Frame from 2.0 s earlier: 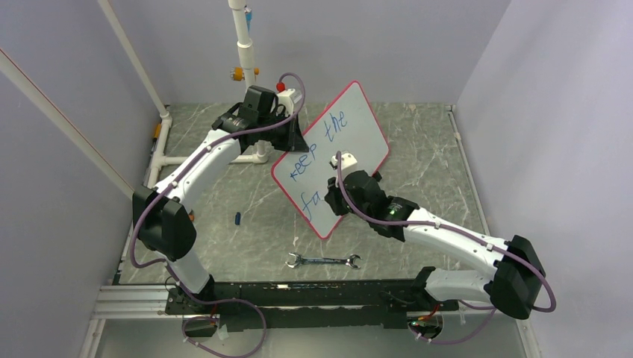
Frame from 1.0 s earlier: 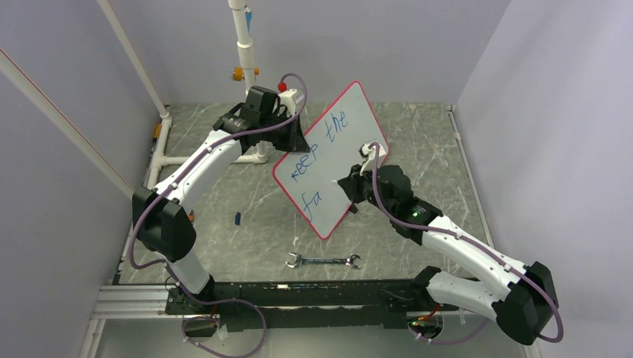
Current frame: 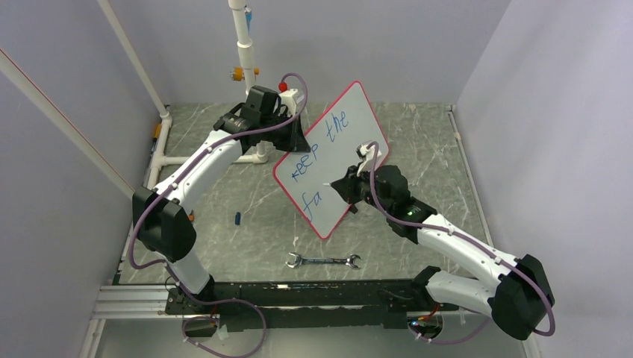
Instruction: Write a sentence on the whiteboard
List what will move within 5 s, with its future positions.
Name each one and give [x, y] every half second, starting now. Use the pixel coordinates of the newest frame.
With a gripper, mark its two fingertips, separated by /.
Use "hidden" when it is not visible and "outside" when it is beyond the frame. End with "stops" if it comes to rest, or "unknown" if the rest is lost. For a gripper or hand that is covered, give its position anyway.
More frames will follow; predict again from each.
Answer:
white marker pen: [333, 185] [335, 190] [336, 193] [333, 189] [329, 187] [331, 184] [339, 177] [335, 179] [335, 180] [339, 174] [336, 169]
robot's right gripper: [333, 183]/[335, 182] [333, 188]/[335, 187] [336, 192]/[338, 191] [335, 187]/[337, 186] [328, 184]/[330, 183] [329, 183]/[331, 182] [339, 174]/[341, 174] [335, 178]/[337, 177] [335, 177]/[337, 176] [339, 173]/[341, 173] [335, 167]/[337, 166]

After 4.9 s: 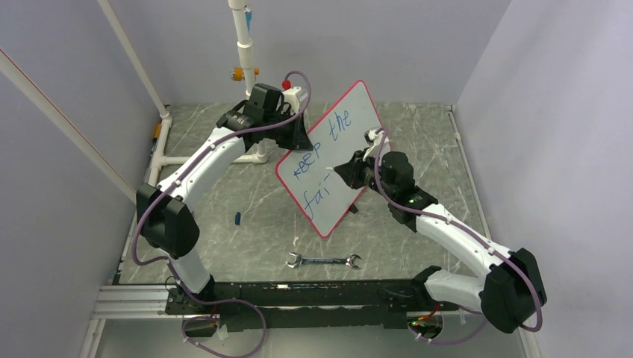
white marker pen: [336, 169] [335, 170] [339, 182] [342, 186] [344, 176] [343, 164] [342, 164] [347, 182] [347, 183] [346, 172] [348, 174]
robot's right gripper: [336, 167]/[338, 167] [334, 167]/[336, 167] [338, 180]/[340, 180] [343, 187]/[345, 186] [344, 174]/[346, 174] [343, 161]/[345, 160] [342, 162]/[344, 161] [346, 180]/[348, 179] [347, 181]/[349, 181] [345, 169]/[347, 169] [346, 166]/[348, 165]

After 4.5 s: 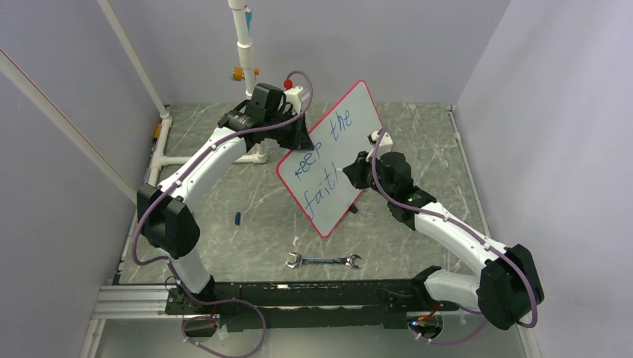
white marker pen: [346, 171] [348, 174] [350, 177] [352, 180] [356, 179] [361, 171] [366, 164] [367, 160] [367, 156] [365, 155] [366, 151]
robot's right gripper: [345, 168]/[347, 168] [346, 166]/[348, 165] [348, 172]/[351, 172] [351, 179]/[353, 178] [355, 177]/[358, 176] [360, 169]/[363, 169] [369, 162]/[372, 162] [370, 158]/[373, 158] [368, 153]/[370, 153] stops

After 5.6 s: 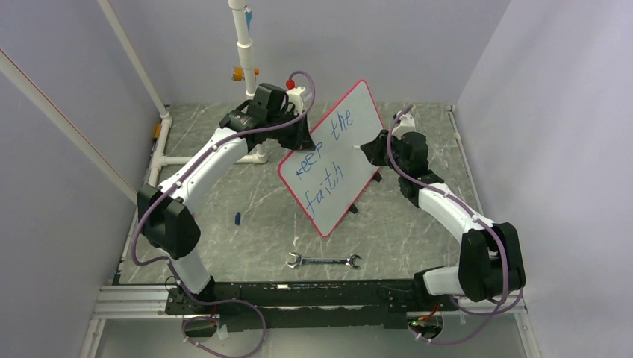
robot's right gripper: [362, 146]/[364, 146] [359, 147]/[361, 147] [358, 149]/[360, 149] [361, 150]/[363, 150] [362, 152]/[364, 153] [362, 155]/[364, 155] [360, 159]/[362, 159] [368, 150]/[370, 150] [369, 147]/[371, 147] [366, 146]/[368, 146] [367, 137]/[369, 138]

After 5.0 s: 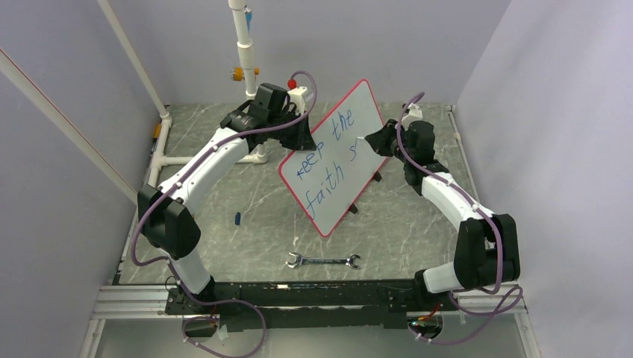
white marker pen: [367, 138] [369, 136] [365, 137] [364, 138] [366, 146] [368, 152] [369, 148] [371, 142] [374, 139] [374, 136] [370, 133]
robot's right gripper: [367, 137]/[369, 137] [370, 135]/[372, 135] [366, 136]/[367, 136] [364, 136]/[366, 137] [366, 147]/[368, 147] [367, 151]/[369, 152] [368, 147]/[370, 148] [371, 140]/[373, 140] [373, 139]/[375, 139] [374, 136]/[376, 137] [371, 132]/[373, 132]

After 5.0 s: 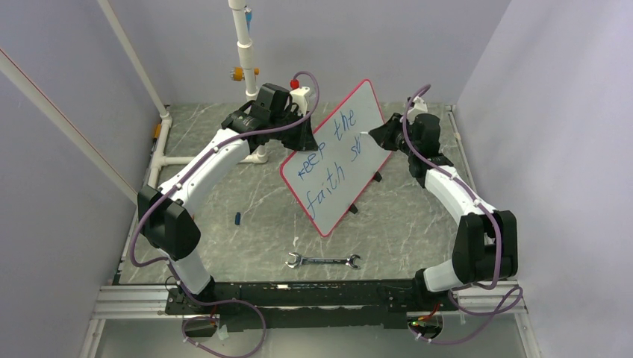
robot's right gripper: [371, 132]/[373, 132] [372, 143]/[373, 143] [372, 146]/[374, 146] [372, 137]/[374, 138] [372, 130]/[374, 131] [382, 127]/[384, 127] [380, 129]/[382, 129] [377, 132]/[379, 132] [375, 139]/[377, 139] [376, 135]/[378, 136] [376, 131]/[378, 132]

